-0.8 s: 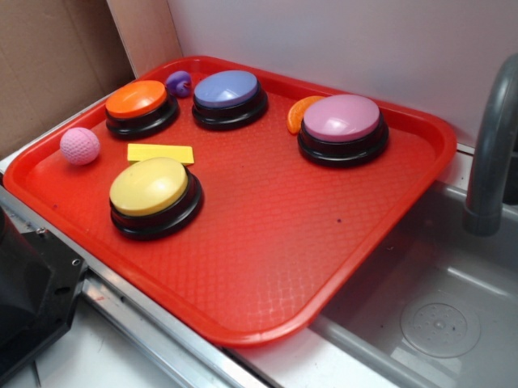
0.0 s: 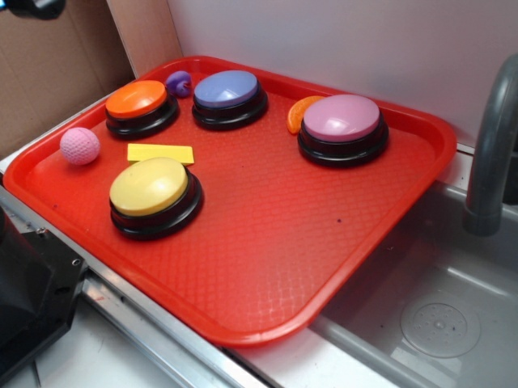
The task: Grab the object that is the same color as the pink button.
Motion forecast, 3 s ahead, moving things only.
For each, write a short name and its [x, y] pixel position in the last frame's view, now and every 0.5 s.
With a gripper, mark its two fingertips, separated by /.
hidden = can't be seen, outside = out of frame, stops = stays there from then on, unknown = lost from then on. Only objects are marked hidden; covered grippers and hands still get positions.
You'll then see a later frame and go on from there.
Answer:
pink golf ball: [80, 146] [80, 146] [80, 146] [78, 147] [75, 148] [76, 139] [88, 98]
robot's right gripper: [9, 8]/[52, 13] [21, 42]/[76, 41] [27, 91]/[84, 88] [53, 137]/[106, 131] [62, 156]/[112, 150] [73, 160]/[109, 155] [81, 110]/[115, 108]

